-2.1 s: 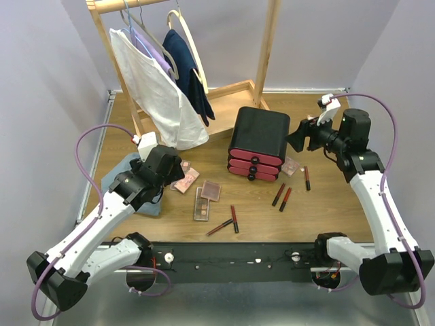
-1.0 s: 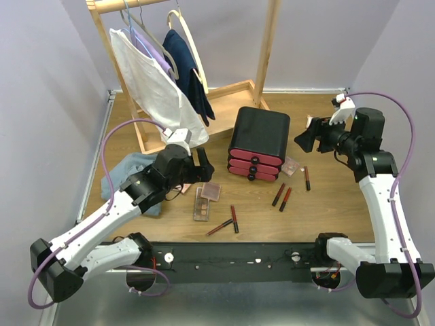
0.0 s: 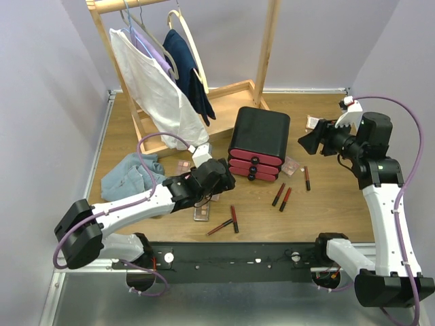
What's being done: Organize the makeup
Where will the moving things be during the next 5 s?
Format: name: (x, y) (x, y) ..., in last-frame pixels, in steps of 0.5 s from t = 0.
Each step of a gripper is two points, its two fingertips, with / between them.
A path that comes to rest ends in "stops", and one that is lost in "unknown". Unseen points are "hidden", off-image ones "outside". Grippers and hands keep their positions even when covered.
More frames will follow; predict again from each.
square pink blush compact: (211, 191) (216, 194) (220, 196) stops
robot's left gripper: (216, 184)/(234, 179) (194, 184)/(211, 180) (210, 186)/(220, 185) (189, 181)/(204, 177) (180, 174)/(195, 171) (196, 181)/(209, 179) (229, 175)/(239, 170) (248, 173)/(258, 167) stops
robot's right gripper: (300, 139)/(316, 137) (296, 147)/(312, 145) (300, 145)/(315, 144) (299, 145)/(314, 143) (298, 145)/(313, 143) (298, 145)/(313, 143) (294, 152)/(306, 146) (295, 153)/(307, 148) stops

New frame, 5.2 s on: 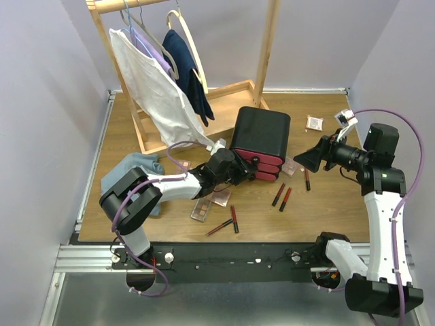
pink drawer with black knob: (255, 166) (253, 167) (251, 170) (248, 174) stops
square compact with white label: (314, 123) (314, 123) (314, 123) (314, 123) (314, 123) (314, 123) (314, 125) (314, 127) (314, 130) (307, 132) (291, 138)
white garment: (159, 98) (158, 98) (158, 98) (158, 98) (156, 98) (153, 100) (153, 102) stops
robot's left gripper: (249, 173)/(256, 167) (249, 169)/(253, 165) (248, 175)/(252, 172) (240, 190)/(247, 184) (230, 189)/(244, 183) (194, 185)/(213, 181) (175, 191)/(194, 185) (170, 191)/(190, 184) (172, 189)/(192, 181) (176, 195)/(194, 186) (179, 194)/(197, 185)
robot's right gripper: (295, 157)/(307, 151) (295, 157)/(307, 151) (295, 157)/(307, 151) (294, 160)/(305, 155) (299, 149)/(314, 147) (307, 138)/(327, 141) (308, 122)/(327, 126) (306, 124)/(323, 127) (307, 131)/(320, 132) (307, 121)/(321, 120) (292, 149)/(299, 135)

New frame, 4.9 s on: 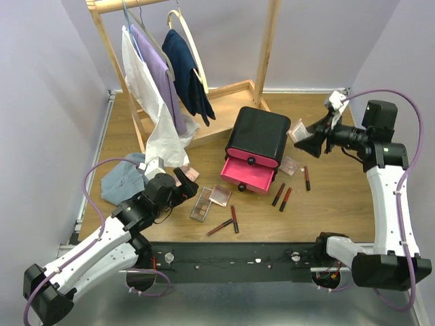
square compact with white label: (299, 132) (259, 161) (239, 174) hidden hidden hidden (243, 177) stops
robot's left gripper: (178, 194)/(196, 185) (180, 194)/(198, 185) (178, 196)/(195, 187) (178, 196)/(194, 187) (177, 196)/(194, 187) (176, 196)/(194, 187) (178, 196)/(197, 189) (179, 199)/(200, 194) (179, 202)/(200, 198) (181, 207)/(202, 204) (187, 211)/(207, 211)
robot's right gripper: (296, 142)/(304, 130) (262, 172)/(262, 155) (236, 182)/(235, 165) (232, 171)/(233, 154) (235, 173)/(236, 157) (235, 176)/(237, 153) (231, 163)/(235, 138) (274, 138)/(287, 117) (289, 153)/(304, 142) (290, 158)/(305, 150) (290, 159)/(305, 150)

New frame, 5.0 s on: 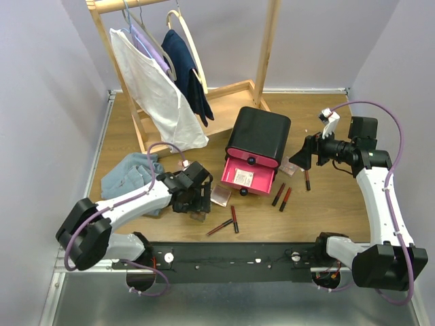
long eyeshadow palette: (202, 204) (202, 204) (202, 205) (200, 205) (197, 199) (202, 185) (209, 175) (216, 171) (223, 169) (228, 170) (231, 170)
robot's left gripper: (188, 210)/(208, 211) (193, 210)/(211, 214) (196, 210)/(209, 214) (194, 211)/(207, 214) (189, 207)/(203, 208) (195, 190)/(208, 192) (199, 181)/(212, 185) (207, 174)/(220, 181) (212, 173)/(224, 180) (215, 172)/(227, 180) (217, 171)/(228, 180)

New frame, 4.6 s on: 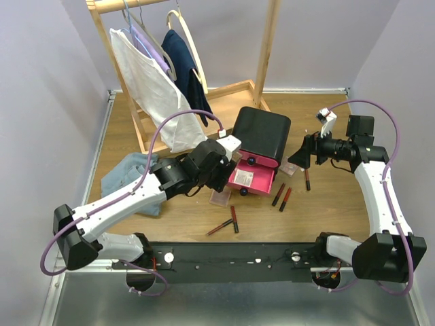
long eyeshadow palette: (228, 170) (232, 170) hidden hidden hidden hidden (249, 182) (249, 181) (249, 181) (248, 181) (244, 181)
robot's left gripper: (216, 172)/(227, 180) (217, 171)/(228, 180) (218, 170)/(228, 180) (223, 166)/(230, 179) (236, 163)/(239, 177) (239, 162)/(241, 182) (237, 153)/(243, 177) (211, 154)/(230, 173) (187, 167)/(210, 178) (183, 169)/(206, 179) (180, 170)/(204, 179)
robot's right gripper: (289, 159)/(303, 151) (289, 159)/(302, 151) (289, 158)/(302, 150) (289, 157)/(302, 150) (289, 157)/(303, 149) (290, 157)/(304, 149) (291, 160)/(305, 151) (293, 179)/(303, 162) (292, 180)/(301, 163) (287, 179)/(297, 164) (287, 176)/(295, 160)

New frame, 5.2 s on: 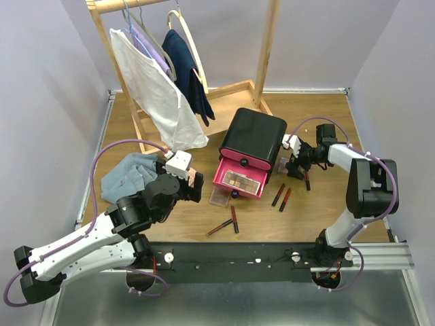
small clear eyeshadow palette: (286, 166) (285, 164) (287, 169) (289, 174) (291, 172) (284, 178) (259, 180) (239, 178) (233, 175) (231, 171) (230, 167)
robot's left gripper: (179, 171)/(202, 180) (177, 172)/(200, 180) (176, 172)/(200, 180) (176, 174)/(199, 181) (176, 173)/(200, 180) (177, 173)/(201, 180) (177, 175)/(200, 181) (174, 178)/(197, 182) (171, 179)/(194, 183) stops
robot's right gripper: (287, 174)/(292, 156) (287, 173)/(290, 157) (288, 175)/(291, 161) (291, 182)/(295, 168) (292, 183)/(298, 168) (290, 188)/(295, 171) (259, 193)/(258, 173) (241, 187)/(242, 167) (238, 183)/(241, 164) (236, 181)/(240, 163) (233, 175)/(238, 157)

